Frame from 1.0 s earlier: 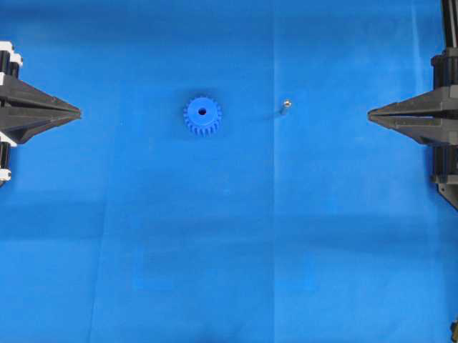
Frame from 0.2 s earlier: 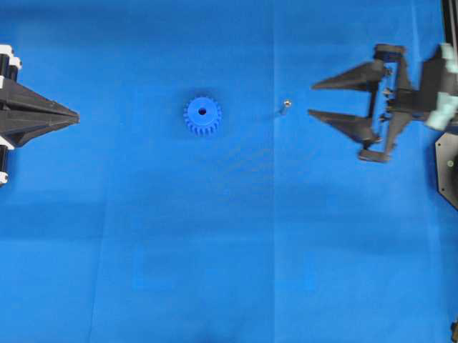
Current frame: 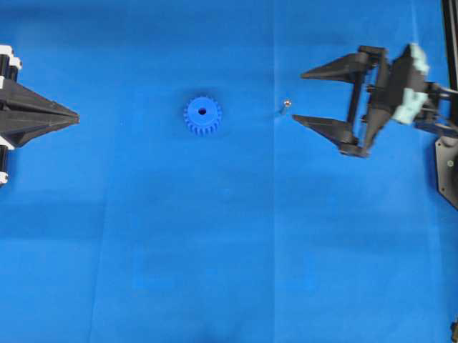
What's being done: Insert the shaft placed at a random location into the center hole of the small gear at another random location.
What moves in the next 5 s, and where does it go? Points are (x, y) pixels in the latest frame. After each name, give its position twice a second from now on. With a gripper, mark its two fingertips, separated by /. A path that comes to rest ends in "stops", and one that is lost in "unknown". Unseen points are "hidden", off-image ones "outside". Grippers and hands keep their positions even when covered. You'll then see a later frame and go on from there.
small metal shaft: (286, 106) (286, 106) (286, 106) (286, 106) (290, 98) (284, 97) (241, 95) (223, 100) (204, 105) (200, 103) (199, 101)
robot's right gripper: (295, 118)/(304, 77) (277, 118)/(289, 84) (281, 111)/(285, 99) (282, 108)/(284, 104) (288, 99)/(289, 95) (286, 98)/(287, 95) (224, 95)/(225, 91) (192, 99)/(193, 95) (193, 106)/(194, 102) (193, 107)/(194, 104) (192, 101)/(193, 97)

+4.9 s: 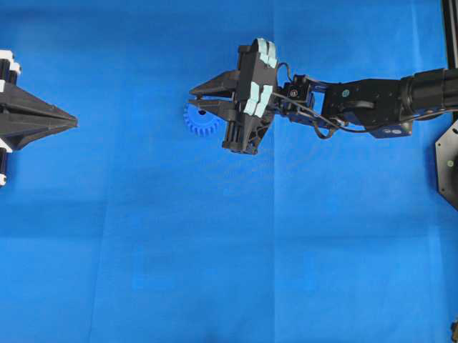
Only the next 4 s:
small metal shaft: (199, 100) (200, 104) (200, 107) stops
robot's right gripper: (192, 101)/(193, 97) (193, 105)/(194, 101) (193, 107)/(194, 104) (194, 112)/(195, 109) (193, 113)/(195, 108) (188, 122)/(198, 89) (185, 108)/(196, 72) (208, 113)/(218, 77) (241, 119)/(250, 82)

